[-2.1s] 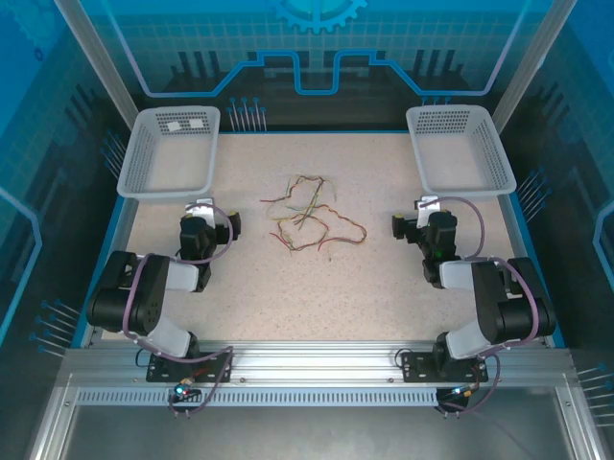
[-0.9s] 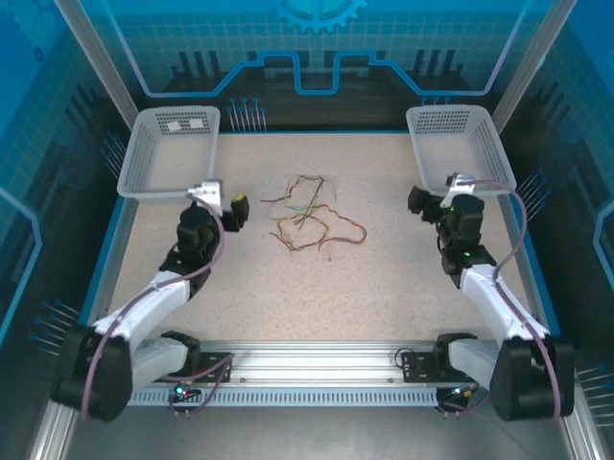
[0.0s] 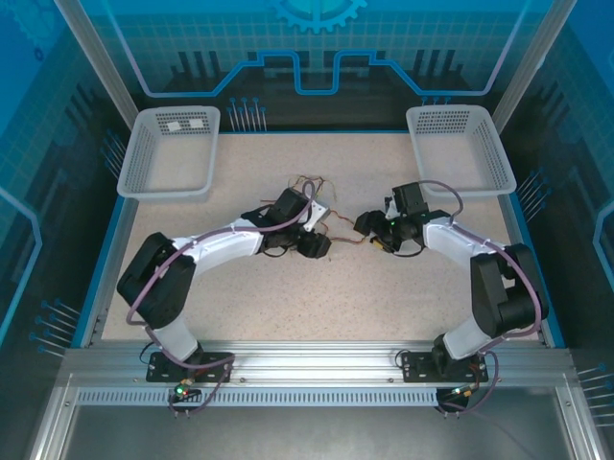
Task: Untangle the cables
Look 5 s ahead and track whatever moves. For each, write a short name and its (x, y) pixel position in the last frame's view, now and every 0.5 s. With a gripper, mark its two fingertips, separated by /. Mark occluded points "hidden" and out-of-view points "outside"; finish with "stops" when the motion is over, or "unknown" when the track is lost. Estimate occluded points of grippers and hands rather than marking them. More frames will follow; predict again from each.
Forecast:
red cable: (326, 231) (326, 231) (331, 229) (323, 233) (323, 233) (324, 247) (324, 247) (325, 245) (328, 228) (337, 199) (329, 160)
yellow-green cable: (329, 229) (329, 229) (334, 228) (326, 233) (327, 234) (328, 247) (328, 247) (328, 246) (328, 234) (322, 208) (319, 171)
red cable: (302, 229) (302, 229) hidden (301, 229) (301, 229) (300, 233) (300, 233) (300, 232) (304, 229) (319, 223) (315, 200)
yellow-green cable: (299, 227) (299, 227) hidden (299, 227) (299, 227) (298, 231) (298, 231) (299, 230) (302, 228) (314, 225) (310, 203)
twisted red and yellow-green cables: (301, 195) (301, 195) (301, 195) (301, 195) (301, 195) (302, 199) (302, 199) (302, 200) (307, 203) (324, 210) (331, 212)
robot's left gripper: (312, 238)/(326, 247) (329, 240)/(341, 248) (343, 246)/(343, 246) (325, 253)/(325, 253) (331, 254)/(331, 254) (329, 280)/(330, 281) (330, 280)/(330, 280) (329, 277)/(329, 278) (329, 252)/(330, 252) (309, 209)/(309, 209) (302, 139)/(302, 139)
robot's right gripper: (356, 230)/(370, 241) (360, 231)/(376, 243) (362, 226)/(379, 238) (370, 210)/(390, 213) (353, 230)/(369, 228) (340, 225)/(352, 219) (331, 252)/(342, 243) (334, 261)/(338, 257) (337, 223)/(337, 223) (344, 190)/(345, 190) (331, 132)/(331, 132)

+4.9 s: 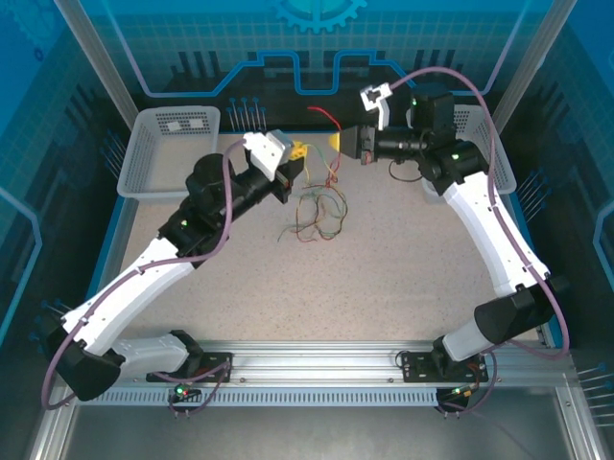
red cable: (328, 165) (333, 143) (329, 176) (324, 176) (318, 176) (332, 178) (354, 172) (387, 166) (436, 161) stops
yellow-green cable: (319, 173) (319, 161) (303, 192) (302, 189) (301, 186) (308, 192) (303, 182) (281, 174) (235, 171) (208, 161) (187, 126)
red cable: (314, 208) (322, 168) (316, 204) (299, 213) (283, 221) stops
yellow-green cable: (308, 211) (318, 170) (310, 205) (295, 213) (279, 220) stops
twisted red and yellow-green cables: (325, 212) (352, 212) stops
robot's left gripper: (305, 148)/(305, 148) (302, 150)/(302, 150) (275, 182)/(275, 182) (279, 156)/(279, 156) (295, 175)/(295, 176) (286, 193)/(286, 193) (256, 181)/(256, 182) (231, 179)/(231, 179) (191, 181)/(192, 181) (186, 165)/(186, 165) (162, 133)/(163, 133)
robot's right gripper: (331, 141)/(331, 141) (331, 132)/(331, 132) (334, 165)/(334, 165) (322, 143)/(322, 143) (317, 170)/(317, 170) (333, 175)/(333, 175) (374, 165)/(374, 165) (409, 163)/(410, 163) (460, 161)/(460, 162) (460, 166)/(460, 166) (457, 166)/(457, 166)

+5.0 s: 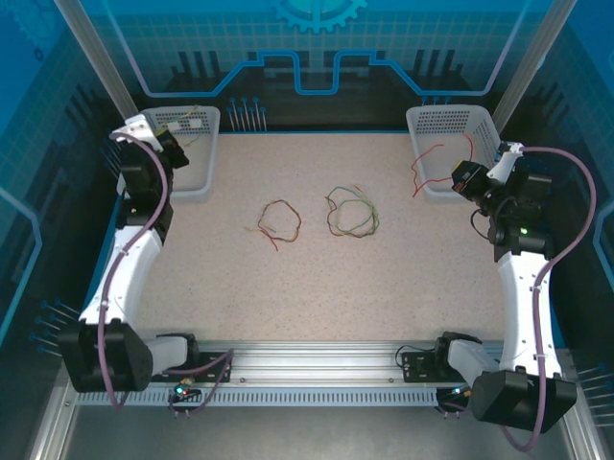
red cable: (438, 163) (437, 163) (437, 163) (435, 163) (434, 163) (435, 163) (434, 163) (433, 163) (428, 158) (451, 148) (457, 150)
yellow-green cable: (187, 126) (178, 137) (178, 145) (178, 154) (183, 161) stops
robot's left gripper: (163, 133)/(163, 133) (145, 134)/(145, 133) (162, 120)/(162, 120) (165, 144)/(166, 144) (177, 159)/(178, 159) (178, 156)/(180, 156) (169, 157)/(191, 152) (150, 146)/(175, 139) (181, 146)/(209, 140) (306, 189)/(332, 197) (307, 223)/(332, 236)
robot's right gripper: (457, 166)/(457, 166) (456, 167)/(456, 167) (456, 166)/(456, 166) (453, 166)/(453, 166) (453, 166)/(453, 166) (453, 167)/(453, 167) (453, 167)/(453, 167) (452, 167)/(452, 167) (445, 160)/(445, 160) (466, 144)/(466, 144) (471, 144)/(472, 144)

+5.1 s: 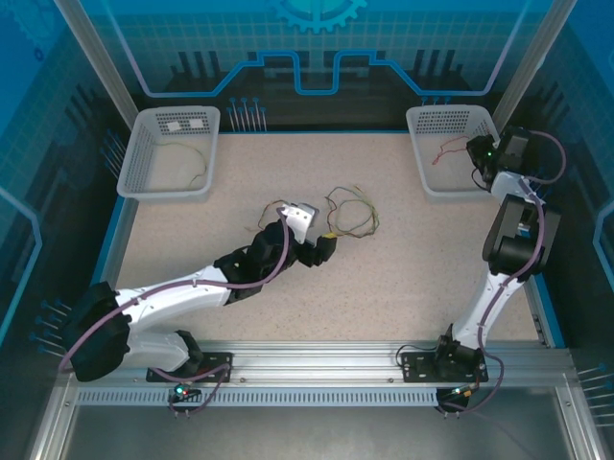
red cable: (458, 150) (450, 168) stops
red cable: (281, 223) (281, 223) (281, 223) (281, 223) (282, 223) (282, 222) (282, 222) (282, 222) (283, 216) (284, 209) (287, 199)
yellow-green cable: (277, 222) (277, 222) (277, 222) (277, 222) (278, 222) (279, 221) (279, 221) (279, 221) (280, 215) (282, 208) (286, 199)
robot's left gripper: (306, 221)/(332, 235) (296, 216)/(324, 228) (258, 200)/(289, 200) (247, 218)/(261, 216) (251, 226)/(261, 223) (261, 219)/(269, 217) (262, 220)/(270, 218) (264, 223)/(269, 222) (263, 224)/(273, 222) (268, 223)/(269, 223) (274, 197)/(274, 197)
robot's right gripper: (471, 143)/(472, 146) (464, 140)/(478, 161) (376, 174)/(397, 173) (341, 222)/(360, 214) (337, 216)/(356, 209) (338, 215)/(359, 208) (342, 212)/(363, 205) (344, 212)/(365, 206) (345, 212)/(366, 206) (345, 214)/(366, 208) (327, 223)/(346, 214)

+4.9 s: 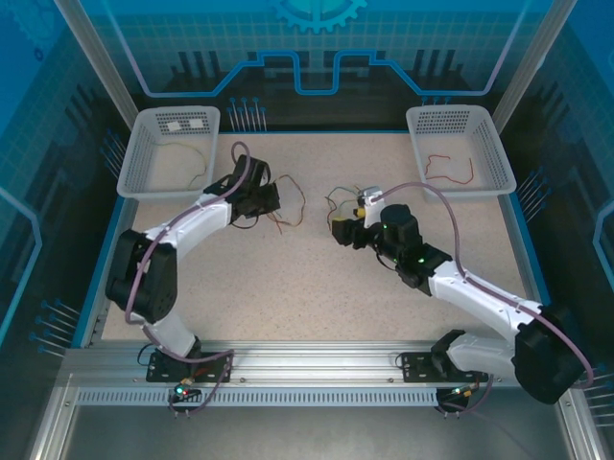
red cable: (285, 203) (295, 190) (301, 187) (300, 188) (290, 198) (296, 207) (342, 201) (366, 219) (408, 198) (413, 201) (414, 203)
yellow-green cable: (283, 202) (295, 190) (300, 186) (298, 189) (281, 198) (271, 203) (291, 195) (277, 195) (215, 192) (215, 158) (176, 126)
robot's left gripper: (273, 203)/(273, 203) (281, 191)/(282, 191) (285, 191)/(286, 191) (282, 188)/(283, 188) (271, 188)/(271, 188) (252, 196)/(253, 195) (250, 196)/(250, 196) (213, 192)/(213, 192) (180, 190)/(180, 190) (181, 161)/(181, 160) (144, 122)/(144, 121)
robot's right gripper: (334, 219)/(354, 212) (297, 229)/(317, 213) (282, 215)/(301, 200) (292, 205)/(292, 205) (301, 212)/(301, 212) (335, 209)/(335, 209) (372, 206)/(372, 206) (402, 204)/(402, 204) (427, 197)/(427, 197) (431, 194)/(431, 194) (434, 192)/(434, 192)

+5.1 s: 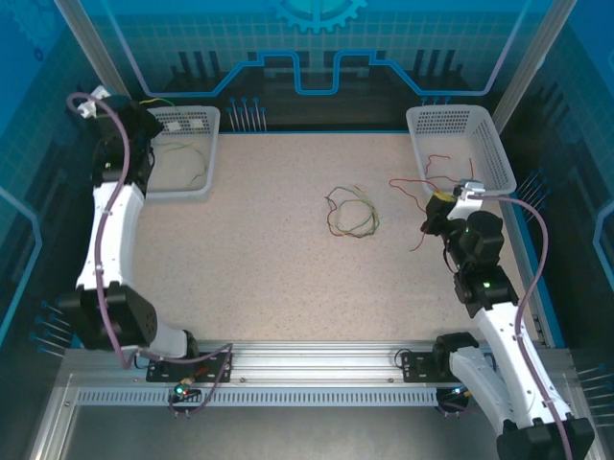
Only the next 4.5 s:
red cable: (414, 203) (420, 203) (419, 205) (419, 207) (419, 206) (416, 205) (416, 191) (415, 176) (440, 163) (464, 150)
yellow-green cable: (166, 120) (169, 148) (188, 160) stops
robot's left gripper: (136, 117)/(136, 116) (141, 134)/(141, 133) (181, 150)/(181, 149) (190, 166)/(191, 166) (196, 171)/(196, 171) (192, 173)/(204, 170) (171, 137)/(192, 131) (236, 168)/(259, 165) (297, 210)/(319, 216) (326, 221)/(347, 230)
robot's right gripper: (435, 194)/(435, 194) (439, 196)/(439, 196) (441, 198)/(441, 198) (440, 199)/(440, 199) (441, 199)/(441, 199) (437, 199)/(437, 199) (436, 197)/(436, 197) (436, 162)/(436, 162) (482, 120)/(482, 120) (475, 138)/(475, 138)

